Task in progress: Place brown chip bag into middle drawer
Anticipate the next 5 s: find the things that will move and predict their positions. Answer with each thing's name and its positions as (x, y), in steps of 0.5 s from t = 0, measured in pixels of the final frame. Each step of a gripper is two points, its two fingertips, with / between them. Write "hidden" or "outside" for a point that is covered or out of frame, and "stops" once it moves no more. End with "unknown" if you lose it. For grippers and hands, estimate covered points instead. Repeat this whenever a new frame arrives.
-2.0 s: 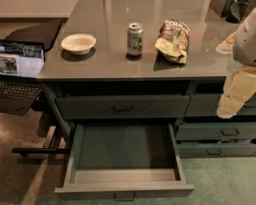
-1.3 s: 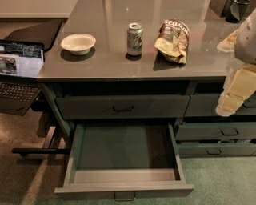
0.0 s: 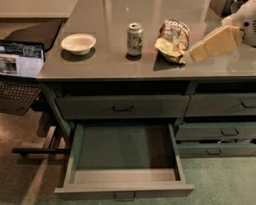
brown chip bag: (173, 41) (173, 41) (173, 41) (173, 41) (173, 41) (173, 41) (173, 41) (173, 41) (175, 40) (177, 39) (177, 38)
robot gripper: (187, 57)/(210, 38) (182, 55)/(206, 37) (158, 47)/(184, 34) (139, 42)/(166, 31) (140, 41)/(167, 31) (141, 40)/(168, 30) (139, 40)/(167, 30) (144, 40)/(173, 32) (148, 43)/(178, 35) (154, 46)/(182, 38) (163, 43)/(182, 38)

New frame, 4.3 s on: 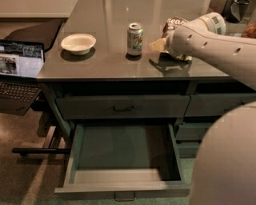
brown chip bag: (177, 39) (177, 38) (177, 37) (181, 35) (193, 28) (203, 31) (206, 40) (202, 51) (208, 58) (197, 67) (185, 75)
robot gripper: (151, 46)/(182, 38) (160, 44)/(182, 38) (169, 42)/(182, 38) (179, 39)/(185, 37) (192, 35)/(197, 32) (203, 40)/(208, 37) (208, 52)/(213, 47) (205, 63)/(210, 58) (212, 72)/(216, 66) (202, 81)/(207, 75) (193, 91)/(197, 84)

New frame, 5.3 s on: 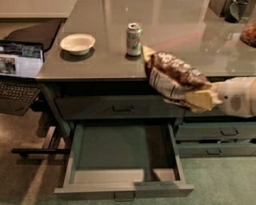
brown chip bag: (177, 80) (151, 89) (140, 98) (136, 107) (132, 117) (133, 123) (132, 130) (132, 135) (124, 139) (114, 144) (111, 148)
robot gripper: (186, 97)/(191, 90) (161, 108)/(166, 102) (152, 116)/(156, 110) (150, 123)/(154, 117) (148, 131)/(152, 125) (149, 135)/(152, 129) (150, 140)/(152, 134) (151, 144)/(153, 137) (143, 147)/(144, 140) (131, 151)/(133, 144) (126, 153)/(128, 148)

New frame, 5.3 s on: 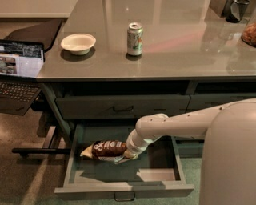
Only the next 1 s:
brown chip bag: (109, 151) (107, 156) (106, 159)
robot gripper: (124, 155)/(125, 149) (122, 158)/(123, 152) (120, 161)/(122, 155)

